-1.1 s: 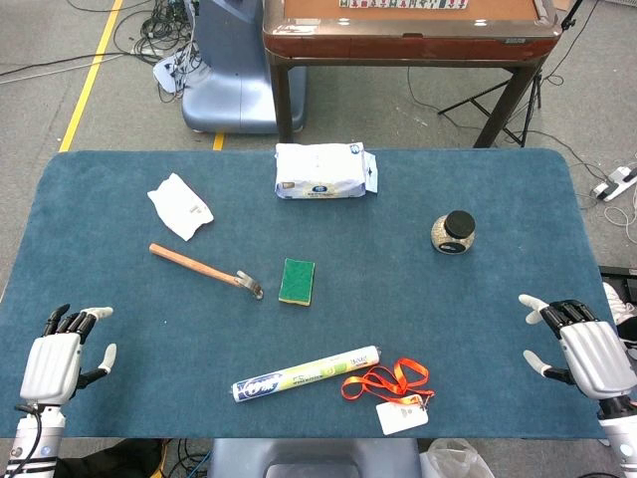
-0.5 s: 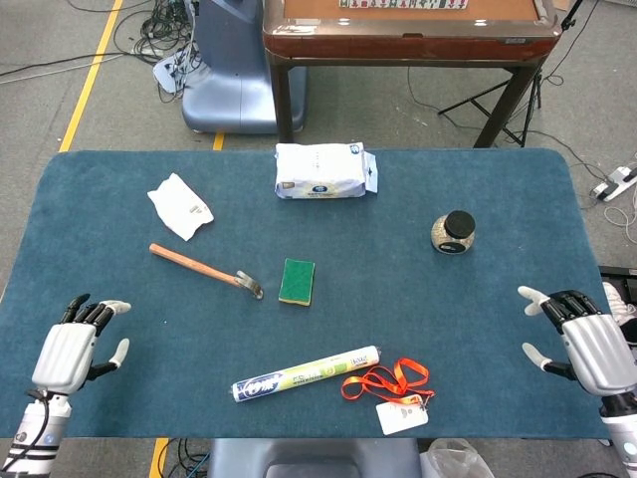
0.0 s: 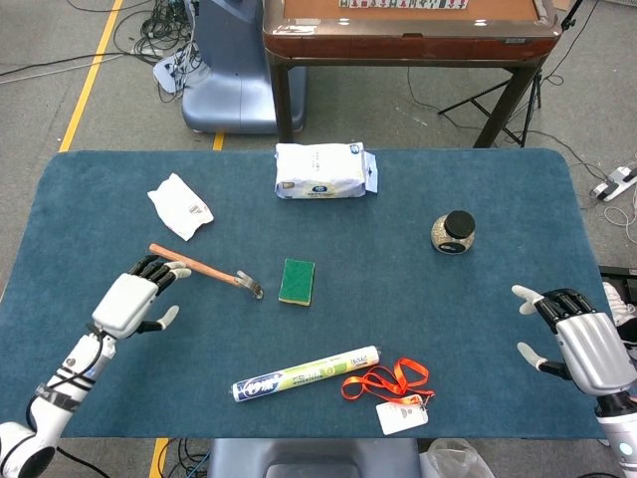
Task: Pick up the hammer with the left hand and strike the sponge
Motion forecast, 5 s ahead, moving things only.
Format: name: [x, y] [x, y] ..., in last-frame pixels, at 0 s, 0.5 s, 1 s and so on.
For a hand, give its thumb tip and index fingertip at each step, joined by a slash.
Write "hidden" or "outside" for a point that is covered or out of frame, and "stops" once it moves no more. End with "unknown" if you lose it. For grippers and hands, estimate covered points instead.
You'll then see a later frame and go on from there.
wooden-handled claw hammer: [208, 271] [208, 271] [208, 271] [208, 271] [208, 271] [208, 271] [209, 270] [208, 270] [202, 270] [196, 256] [189, 255]
left robot hand: [177, 307]/[191, 272] [205, 283]/[226, 249] [213, 282]/[232, 257] [212, 279]/[225, 261] [216, 281]/[228, 265] [216, 280]/[227, 267] [215, 276]/[223, 269] [215, 275]/[220, 269] [213, 276]/[217, 267] [210, 265]/[213, 259] [207, 262]/[210, 256]
right robot hand: [519, 344]/[513, 288] [523, 346]/[518, 289] [523, 345]/[518, 288] [525, 343]/[520, 287] [527, 343]/[523, 287] [527, 343]/[524, 287] [527, 343]/[524, 287] [529, 342]/[525, 287] stops

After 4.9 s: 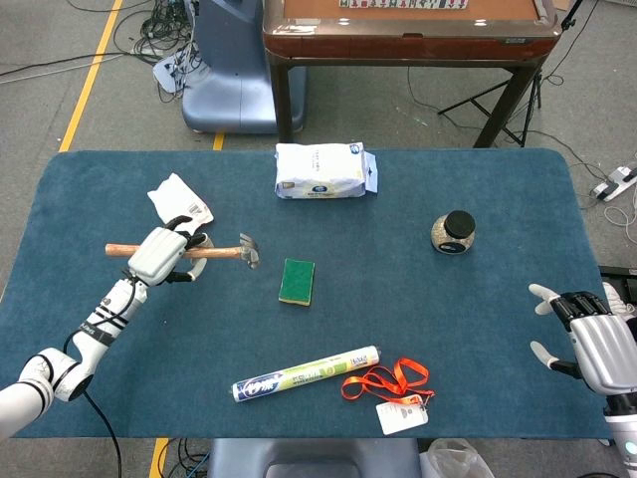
wooden-handled claw hammer: [186, 252] [199, 265] [212, 269] [224, 268] [238, 266] [239, 268] [233, 262] [233, 272] [218, 270] [195, 259] [184, 262]
left robot hand: [205, 259]/[207, 253] [217, 272]/[221, 267] [230, 277]/[234, 272] [242, 277]/[246, 272] [256, 274]/[260, 268] [257, 277]/[261, 271] [252, 271]/[255, 265] [253, 280]/[256, 274] [240, 278]/[242, 271] [218, 266]/[219, 259] [205, 268]/[208, 255]
right robot hand: [532, 343]/[530, 287] [532, 345]/[530, 288] [536, 347]/[535, 290] [537, 348]/[536, 291] [541, 348]/[540, 291] stops

